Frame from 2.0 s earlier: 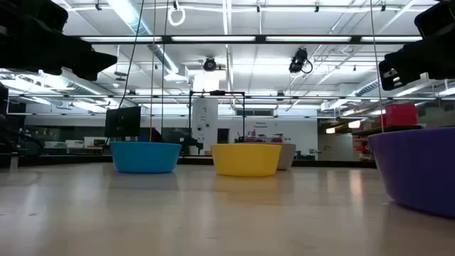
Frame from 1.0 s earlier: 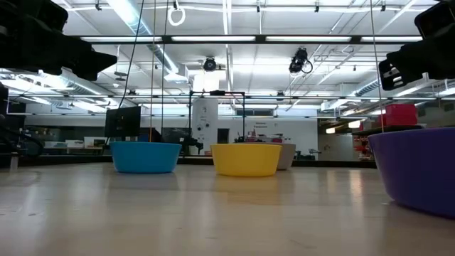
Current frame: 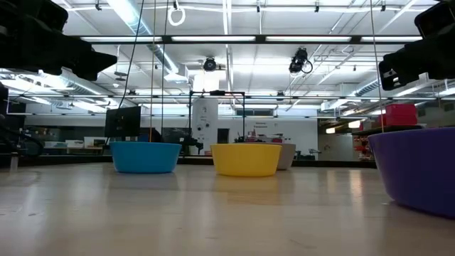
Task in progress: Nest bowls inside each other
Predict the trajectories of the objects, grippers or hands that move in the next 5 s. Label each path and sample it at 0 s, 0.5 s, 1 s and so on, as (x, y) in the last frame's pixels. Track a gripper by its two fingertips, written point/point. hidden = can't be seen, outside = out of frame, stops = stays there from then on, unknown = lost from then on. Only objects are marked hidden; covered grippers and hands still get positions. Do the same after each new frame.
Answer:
robot's left gripper: (117, 61)/(92, 48) (117, 61)/(92, 49) (117, 60)/(92, 49) (117, 61)/(92, 46) (119, 66)/(99, 44) (125, 61)/(114, 42) (125, 61)/(115, 43) (125, 61)/(113, 44) (125, 63)/(113, 46) (125, 63)/(113, 47) (125, 66)/(113, 51)
robot's right gripper: (405, 52)/(384, 62) (407, 51)/(382, 63) (399, 50)/(374, 64) (397, 51)/(372, 65) (381, 56)/(366, 69) (366, 65)/(359, 75) (367, 64)/(360, 73) (364, 67)/(356, 76) (342, 70)/(335, 81) (300, 53)/(292, 68) (269, 99)/(269, 108)

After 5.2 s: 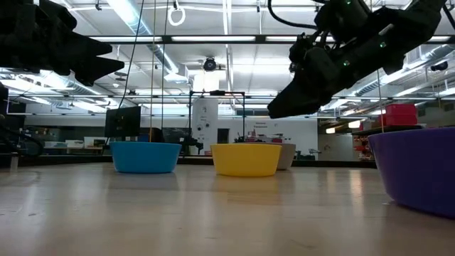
purple bowl: (435, 171) (435, 171) (435, 171) (435, 171) (435, 171) (435, 171) (435, 171) (435, 171) (440, 157) (445, 142) (439, 131)
robot's right gripper: (272, 109)/(273, 116) (279, 122)/(281, 129) (288, 111)/(284, 123) (352, 92)/(330, 121) (406, 99)/(377, 134) (410, 122)/(382, 149) (410, 129)/(387, 151) (416, 132)/(394, 151) (413, 139)/(397, 153) (425, 167)/(419, 170) (407, 166)/(407, 166)

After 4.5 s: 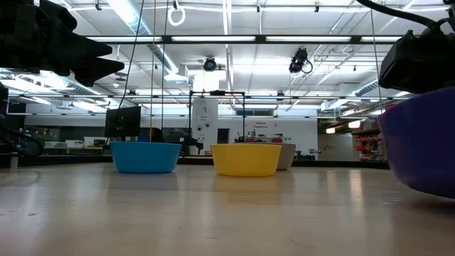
purple bowl: (445, 142) (439, 131) (424, 127) (366, 117) (330, 58) (332, 17) (352, 3) (370, 10) (387, 21) (416, 23) (395, 41)
robot's right gripper: (425, 167)/(419, 170) (407, 166)/(407, 166) (374, 150)/(374, 150) (326, 133)/(326, 133) (297, 76)/(297, 76) (311, 27)/(311, 27) (331, 16)/(331, 16) (353, 15)/(352, 15) (368, 30)/(367, 31) (381, 35)/(381, 35) (369, 54)/(369, 55)

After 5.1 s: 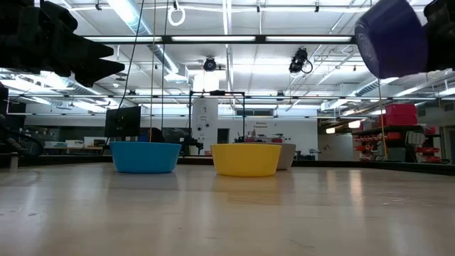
purple bowl: (391, 38) (365, 59) (341, 75) (323, 73) (294, 82) (269, 97) (269, 105) (267, 109) (268, 115) (268, 118) (265, 126)
robot's right gripper: (366, 51)/(366, 51) (350, 66)/(350, 66) (338, 80)/(338, 80) (322, 78)/(322, 78) (287, 80)/(287, 80) (272, 103)/(272, 103) (272, 108)/(272, 108) (267, 110)/(267, 110) (270, 119)/(270, 119) (269, 120)/(269, 120) (264, 132)/(264, 132)

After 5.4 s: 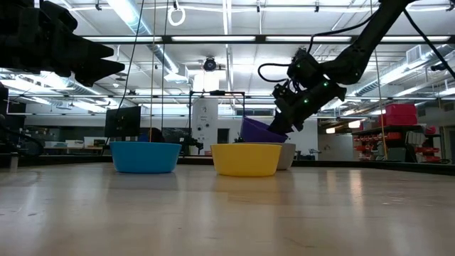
purple bowl: (264, 134) (266, 135) (266, 137) (265, 141) (264, 145) (264, 149) hidden hidden hidden hidden hidden
robot's right gripper: (265, 136)/(265, 137) (270, 142)/(270, 142) (266, 134)/(267, 134) (265, 142)/(265, 142) (267, 142)/(267, 142) (263, 148)/(264, 148) (262, 148)/(265, 148) (256, 139)/(259, 140) (248, 126)/(251, 128) (250, 116)/(251, 120) (258, 130)/(259, 133)

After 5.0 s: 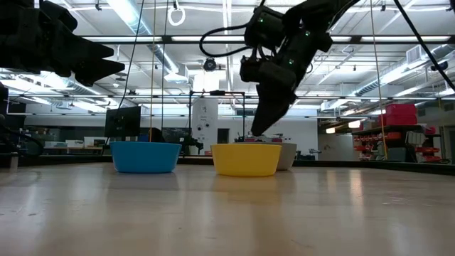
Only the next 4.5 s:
yellow bowl: (246, 159) (246, 159) (246, 159) (244, 156) (242, 153) (242, 143) (244, 127) (249, 126) (255, 129) (259, 131)
robot's right gripper: (258, 130)/(259, 133) (261, 138)/(262, 140) (260, 148)/(261, 150) (261, 153)/(261, 153) (253, 146)/(253, 146) (237, 119)/(237, 119) (247, 110)/(247, 110) (257, 114)/(257, 114) (262, 115)/(262, 115) (266, 121)/(266, 121)

